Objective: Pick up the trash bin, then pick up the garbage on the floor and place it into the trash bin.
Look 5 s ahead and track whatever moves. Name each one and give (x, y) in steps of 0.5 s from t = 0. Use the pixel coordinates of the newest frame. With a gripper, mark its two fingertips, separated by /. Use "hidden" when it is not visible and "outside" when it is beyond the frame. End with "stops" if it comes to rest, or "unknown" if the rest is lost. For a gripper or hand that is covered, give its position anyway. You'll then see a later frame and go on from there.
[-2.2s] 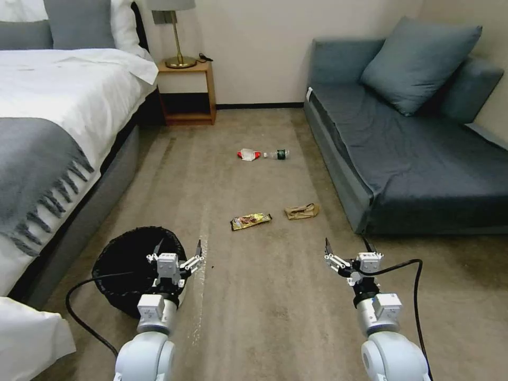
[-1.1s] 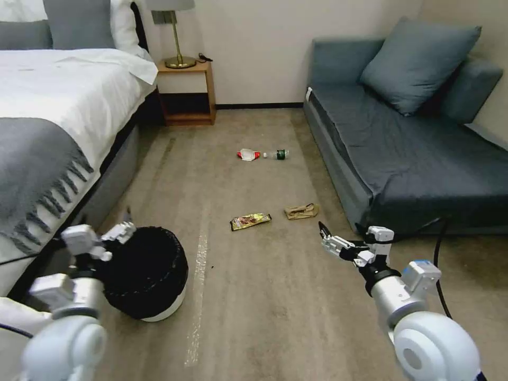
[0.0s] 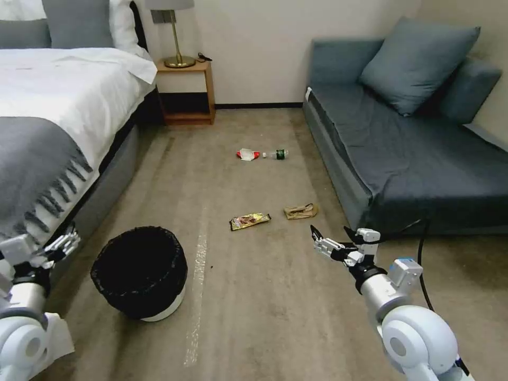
trash bin with black liner: (141, 274) (141, 274) (141, 274) (141, 274) (141, 274) (141, 274) (143, 275) (131, 275) (120, 275) (121, 278) (123, 280)
robot's left gripper: (31, 236)/(74, 222) (31, 249)/(74, 235) (56, 256)/(93, 244) (77, 260)/(112, 252) (92, 266)/(124, 258) (103, 268)/(122, 263) (108, 269)/(112, 268) (94, 262)/(96, 262) (79, 261)/(82, 261) (80, 265)/(83, 264) (82, 267)/(84, 266)

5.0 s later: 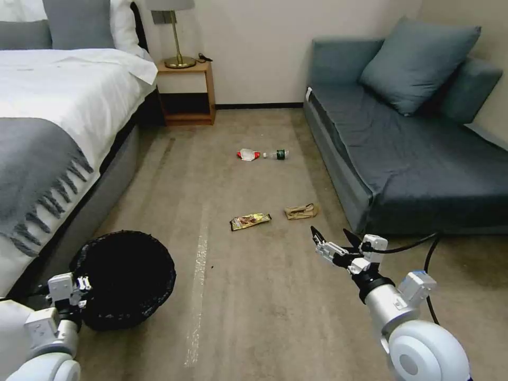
yellow snack wrapper: (251, 221) (251, 227) (250, 233) (250, 239) (249, 250) (249, 264) (248, 277) (248, 293) (248, 307) stops
brown paper bag: (302, 211) (302, 217) (303, 222) (304, 229) (306, 238) (308, 250) (310, 263) (312, 277) (315, 289) stops
crumpled red and white package: (248, 155) (248, 158) (248, 161) (248, 165) (248, 170) (247, 176) (246, 183) (245, 191) (245, 197) stops
robot's left gripper: (82, 267)/(84, 266) (85, 267)/(88, 266) (85, 269)/(88, 269) (86, 270)/(89, 270) (88, 270)/(90, 270) (88, 270)/(91, 270) (88, 272)/(90, 271) (87, 273)/(89, 272) (86, 272)/(89, 271) (84, 272)/(87, 271) (85, 279)/(88, 279)
robot's right gripper: (346, 231)/(314, 228) (346, 232)/(313, 229) (344, 234)/(312, 232) (344, 235)/(311, 233) (343, 236)/(311, 234) (342, 238)/(310, 236) (341, 239)/(309, 238) (339, 240)/(307, 239) (335, 241)/(304, 241) (312, 241)/(285, 251) (273, 231)/(253, 246)

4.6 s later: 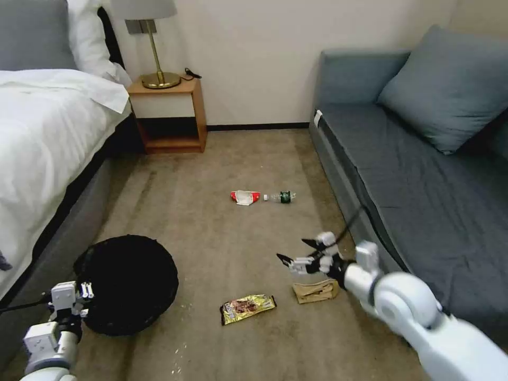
trash bin with black liner: (126, 285) (127, 290) (127, 295) (126, 300) (126, 299) (125, 298) (124, 298) (126, 298) (136, 293) (137, 290) (139, 288)
yellow snack wrapper: (248, 310) (248, 310) (248, 310) (248, 310) (248, 310) (248, 310) (251, 300) (250, 294) (219, 254) (169, 268) (142, 273)
robot's left gripper: (86, 271)/(89, 271) (84, 281)/(87, 280) (82, 281)/(85, 281) (84, 285)/(87, 284) (83, 285)/(86, 285) (83, 284)/(86, 283) (81, 284)/(84, 283) (83, 284)/(86, 283) (94, 277)/(97, 277) (96, 274)/(98, 274) (101, 273)/(104, 272)
robot's right gripper: (300, 237)/(276, 252) (268, 234)/(248, 249) (262, 272)/(248, 295) (261, 288)/(248, 312) (264, 287)/(251, 310) (265, 292)/(255, 312) (261, 298)/(258, 305) (258, 297)/(258, 297) (230, 261)/(230, 261) (168, 262)/(168, 263) (152, 279)/(152, 279)

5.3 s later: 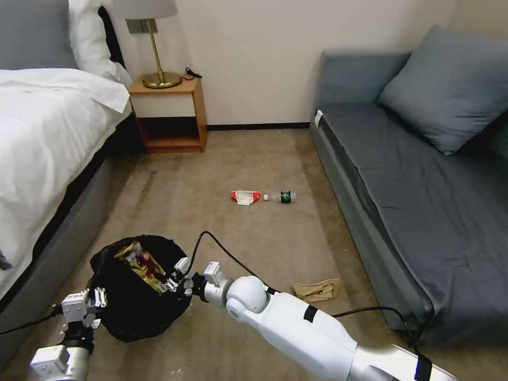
yellow snack wrapper: (146, 269) (133, 295) (125, 307) (124, 307) (126, 308) (128, 308) (129, 309) (129, 311) (130, 310) (132, 308) (133, 305)
brown paper bag: (316, 291) (316, 291) (316, 291) (316, 291) (316, 291) (315, 291) (314, 291) (312, 288) (268, 257) (191, 247) (144, 263)
robot's right gripper: (159, 274)/(157, 276) (175, 265)/(161, 284) (220, 246)/(202, 274) (275, 270)/(271, 300) (307, 271)/(308, 300) (316, 272)/(317, 299) (315, 281)/(315, 292) (314, 289)/(314, 290) (275, 260)/(274, 260) (200, 241)/(200, 241) (144, 267)/(144, 267)

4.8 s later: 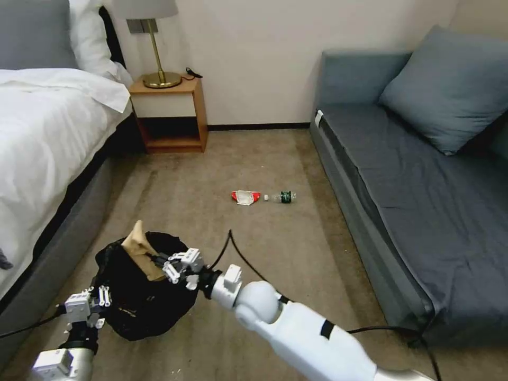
trash bin with black liner: (146, 286) (146, 282) (142, 283) (138, 283) (133, 284) (132, 286) (132, 287) (134, 288) stops
yellow snack wrapper: (133, 306) (133, 302) (129, 302) (125, 302) (121, 302) (119, 303) (119, 304) (121, 304) stops
brown paper bag: (144, 252) (144, 278) (142, 283) (139, 287) (136, 292) (134, 293) (135, 294) stops
crumpled red and white package: (245, 198) (245, 198) (245, 198) (245, 198) (245, 198) (245, 198) (245, 198) (245, 201) (245, 210) (245, 223) (245, 238)
robot's left gripper: (105, 270)/(108, 270) (102, 268)/(105, 267) (104, 267)/(107, 267) (95, 268)/(97, 267) (90, 270)/(93, 270) (89, 273)/(92, 272) (88, 273)/(91, 272) (92, 272)/(95, 272) stops
robot's right gripper: (157, 252)/(157, 252) (151, 276)/(149, 279) (159, 265)/(142, 288) (200, 232)/(173, 257) (264, 230)/(240, 246) (275, 231)/(252, 246) (274, 231)/(251, 245) (278, 234)/(256, 248) (279, 235)/(257, 250) (279, 238)/(257, 253) (278, 240)/(256, 256)

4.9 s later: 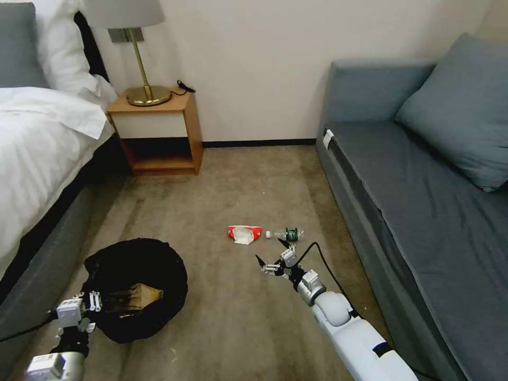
crumpled red and white package: (245, 234) (245, 252) (243, 271) (243, 281) (244, 283) (244, 283) (244, 283) (243, 284) (242, 284) (232, 260) (194, 236)
robot's left gripper: (95, 274)/(98, 274) (94, 274)/(96, 273) (94, 274)/(97, 273) (94, 273)/(97, 273) (85, 273)/(88, 272) (84, 277)/(87, 276) (85, 278)/(88, 277) (86, 278)/(89, 278) (87, 279)/(90, 278) stops
robot's right gripper: (279, 239)/(257, 256) (271, 240)/(249, 257) (268, 241)/(247, 259) (261, 241)/(241, 261) (249, 239)/(233, 259) (239, 264)/(228, 288) (244, 271)/(233, 294) (242, 277)/(236, 290) (239, 284)/(239, 284) (233, 269)/(232, 269) (198, 227)/(198, 227)

